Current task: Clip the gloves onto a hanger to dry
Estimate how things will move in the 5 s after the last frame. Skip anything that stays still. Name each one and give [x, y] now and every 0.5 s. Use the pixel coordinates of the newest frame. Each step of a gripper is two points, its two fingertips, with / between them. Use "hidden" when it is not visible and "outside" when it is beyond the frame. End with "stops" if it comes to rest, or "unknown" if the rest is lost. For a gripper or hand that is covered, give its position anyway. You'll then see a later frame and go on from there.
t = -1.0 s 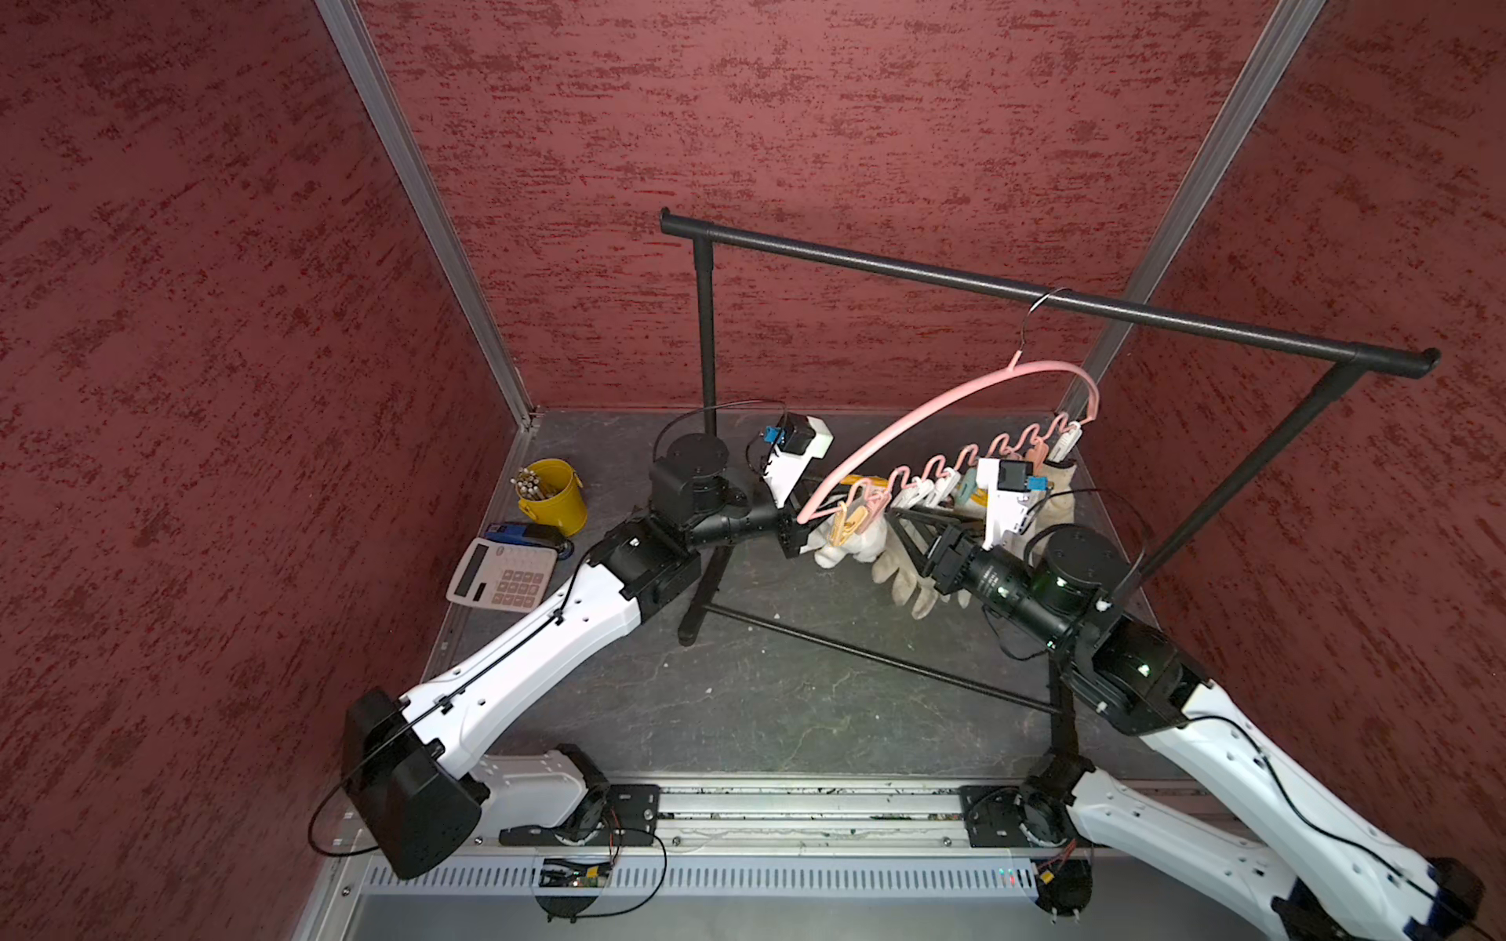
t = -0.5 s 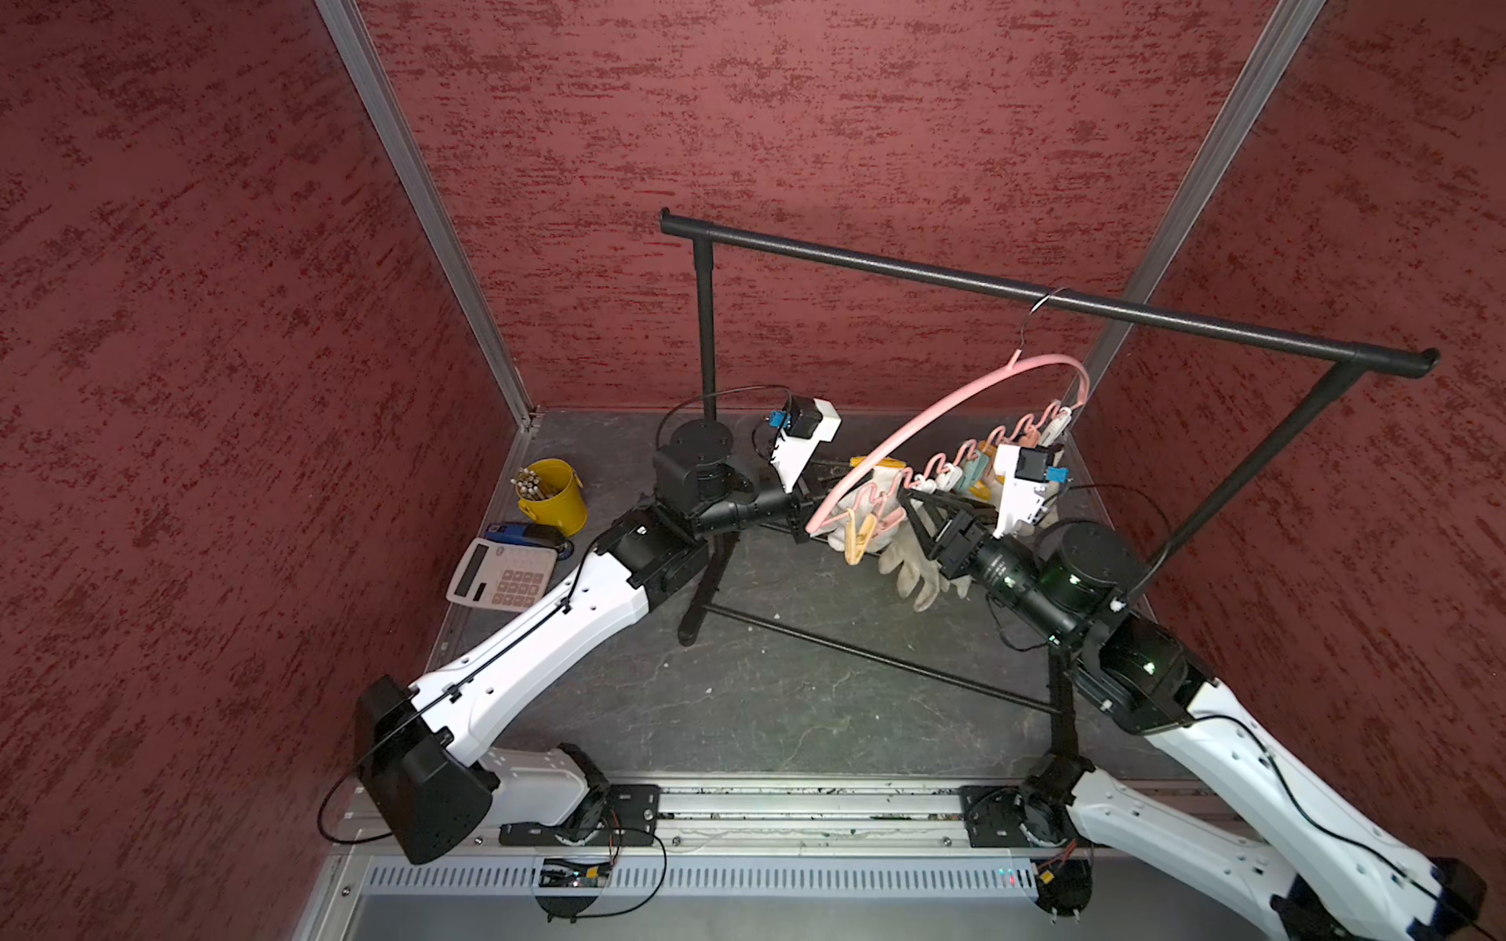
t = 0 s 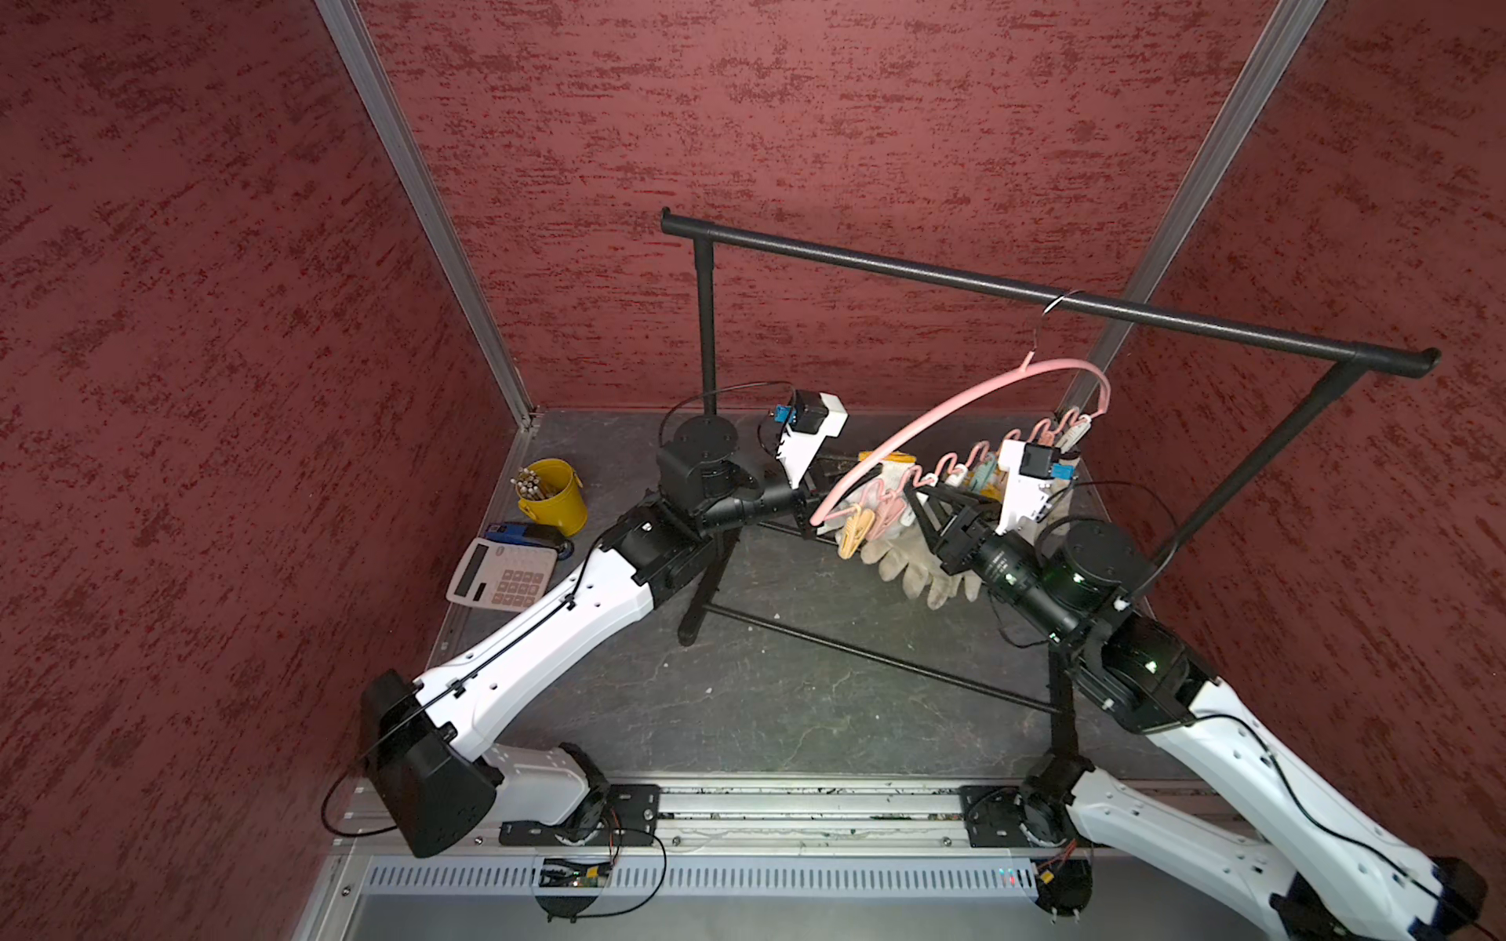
pink clip hanger: [970, 435] [987, 435] [993, 436] [992, 438] [991, 438] [988, 435] [991, 438] [1002, 447] [1018, 461] [1030, 470] [1042, 478]
white glove with yellow cuff: [878, 506] [868, 531] [862, 569] [875, 563] [882, 560] [882, 560] [880, 550] [895, 570] [929, 590] [948, 573] [967, 557]
robot's left gripper: [879, 466]/[880, 467] [874, 505]/[875, 506] [881, 536]/[882, 537] [892, 526]/[893, 528] [896, 527]/[896, 528] [897, 523]/[897, 524] [894, 509]/[895, 512] [866, 491]/[875, 508] [773, 492]/[788, 504] [694, 505]/[717, 512] [610, 539]/[637, 536]
robot's right gripper: [912, 485]/[925, 484] [921, 482]/[930, 481] [924, 480]/[932, 479] [924, 487]/[930, 486] [924, 488]/[930, 487] [919, 488]/[925, 487] [914, 496]/[931, 492] [916, 536]/[941, 527] [904, 634]/[931, 645] [910, 625]/[953, 657] [961, 555]/[1012, 584]

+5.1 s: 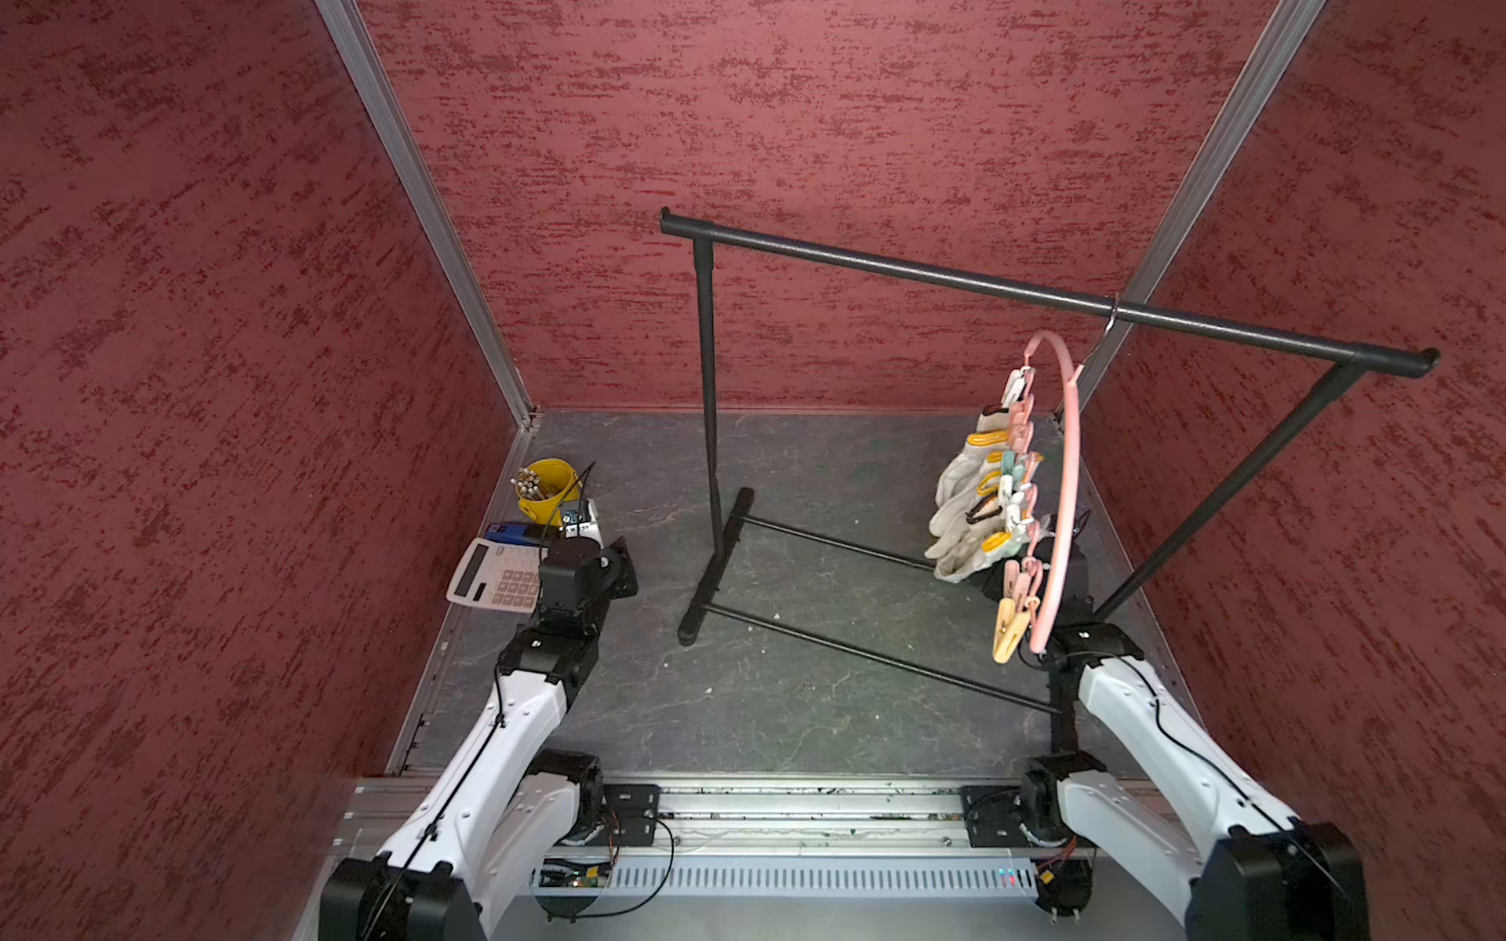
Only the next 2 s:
pink clip hanger: [1045, 480] [1071, 476] [1087, 470] stops
white glove with yellow cuff: [972, 553] [1006, 587] [1031, 609] stops
robot's left gripper: [597, 546]/[624, 542] [567, 557]/[603, 547] [568, 542]/[622, 530] [598, 515]/[650, 514] [596, 520]/[649, 519]
robot's right gripper: [978, 549]/[1033, 575] [998, 545]/[1053, 565] [976, 514]/[1032, 522] stops

